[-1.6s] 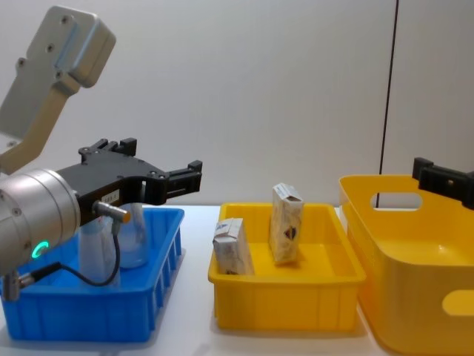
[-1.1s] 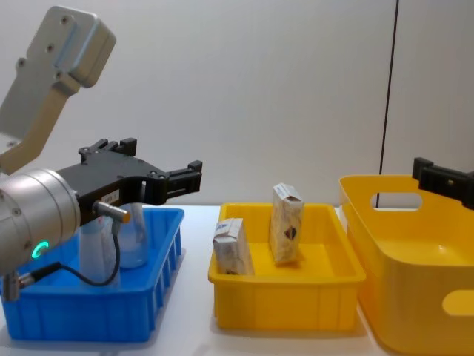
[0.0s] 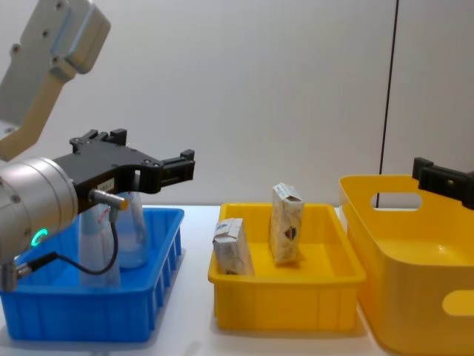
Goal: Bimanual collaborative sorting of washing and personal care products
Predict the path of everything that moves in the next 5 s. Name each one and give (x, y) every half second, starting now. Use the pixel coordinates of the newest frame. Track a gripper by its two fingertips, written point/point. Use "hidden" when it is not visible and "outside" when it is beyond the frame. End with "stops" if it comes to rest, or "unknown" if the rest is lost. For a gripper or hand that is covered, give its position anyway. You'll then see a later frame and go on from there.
light blue cleanser tube: (98, 230) (98, 230) (98, 230) (98, 230) (100, 230) (98, 229) (100, 210) (120, 164) (152, 108) (197, 73) (247, 60)
left gripper: (119, 136)/(188, 156) (98, 150)/(166, 168) (76, 164)/(145, 179) (55, 178)/(123, 191) (65, 196)/(123, 205) (82, 207)/(112, 211) (99, 192)/(112, 193) (118, 142)/(132, 144) (152, 84)/(166, 86) (197, 46)/(211, 47) (248, 28)/(261, 27)

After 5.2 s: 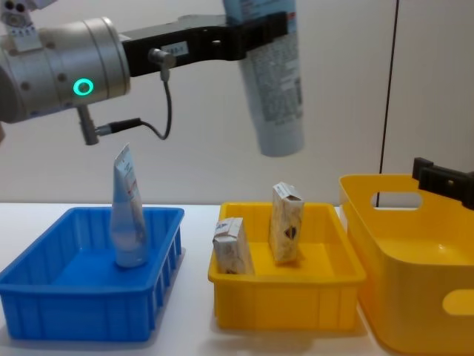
light blue cleanser tube: (268, 59) (305, 63) (323, 65) (328, 66) (331, 66) (331, 66) (331, 66) (331, 66) (329, 67) (328, 68) (326, 69)
left gripper: (270, 24)/(282, 23) (308, 24)/(320, 24) (327, 24)/(338, 24) (333, 24)/(344, 23) (335, 24)/(346, 23) (335, 24)/(347, 23) (335, 24)/(347, 23) (335, 24)/(347, 23) (335, 24)/(348, 23) (331, 22)/(354, 24) (326, 20)/(359, 24)
right gripper: (421, 168)/(473, 155) (417, 167)/(473, 153) (405, 160)/(464, 143) (386, 149)/(448, 125) (372, 140)/(433, 112) (360, 132)/(418, 101) (339, 135)/(392, 102) (312, 135)/(365, 102) (296, 130)/(347, 100) (299, 123)/(338, 101) (302, 116)/(328, 102)

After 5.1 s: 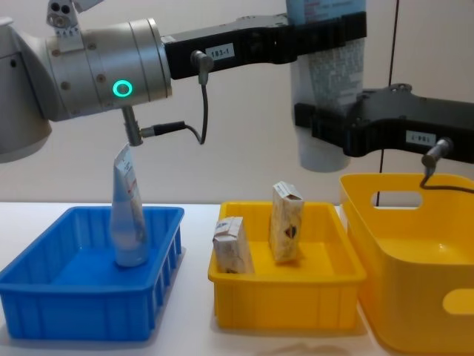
light blue cleanser tube: (326, 69) (370, 75) (414, 81) (458, 88) (467, 129) (458, 183) (429, 235) (409, 266) stops
left gripper: (325, 19)/(361, 24) (322, 18)/(362, 25) (319, 17)/(364, 25) (315, 16)/(365, 26) (315, 16)/(365, 26) (315, 16)/(365, 26) (315, 16)/(365, 26) (315, 16)/(365, 26) (315, 16)/(365, 26) (302, 36)/(353, 48) (270, 73)/(324, 89)
right gripper: (302, 115)/(326, 102) (349, 116)/(372, 105) (395, 118)/(419, 107) (441, 119)/(465, 110) (450, 157)/(473, 147) (440, 167)/(473, 154) (439, 159)/(473, 147) (443, 149)/(473, 137) (447, 143)/(473, 131) (443, 148)/(473, 136) (434, 159)/(473, 146)

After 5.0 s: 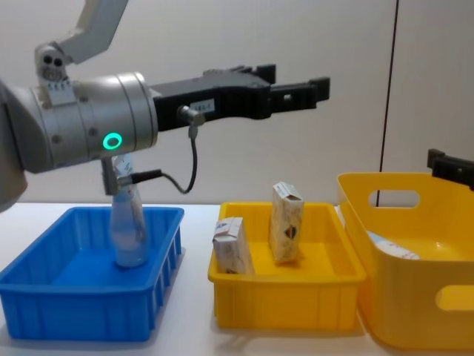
left gripper: (270, 73)/(324, 89) (231, 104)/(288, 122) (190, 127)/(250, 148) (166, 135)/(229, 157) (142, 143)/(207, 166) (132, 146)/(199, 170) stops
right gripper: (434, 159)/(473, 146) (423, 167)/(473, 154) (421, 168)/(473, 156) (418, 169)/(473, 156) (415, 169)/(473, 156) (394, 174)/(458, 161) (356, 181)/(419, 169) (319, 193)/(377, 179) (289, 206)/(344, 190) (269, 218)/(323, 199) (261, 220)/(317, 202)

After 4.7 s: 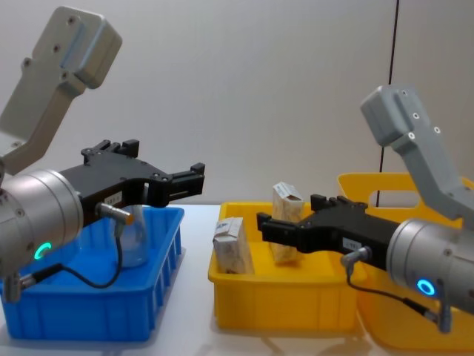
right gripper: (263, 222)/(317, 202) (261, 219)/(317, 201) (258, 215)/(317, 200) (256, 218)/(318, 202) (252, 223)/(317, 206) (243, 232)/(308, 215) (242, 233)/(305, 217) (239, 229)/(298, 214) (236, 227)/(290, 211) (233, 231)/(285, 215) (230, 236)/(281, 219)

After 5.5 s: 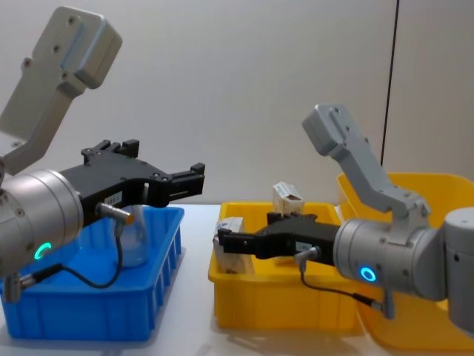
white patterned soap box: (235, 257) (236, 257) (239, 255) (245, 251) (254, 242) (274, 209) (298, 164) (341, 130) (400, 151) (414, 207) (428, 262)
right gripper: (224, 237)/(273, 220) (219, 237)/(262, 222) (226, 239)/(255, 227) (242, 236)/(257, 229) (260, 226)/(272, 220) (279, 193)/(291, 188) (304, 145)/(317, 140) (348, 110)/(361, 105) (400, 105)/(418, 99) (405, 109)/(443, 101) (411, 114)/(468, 103)

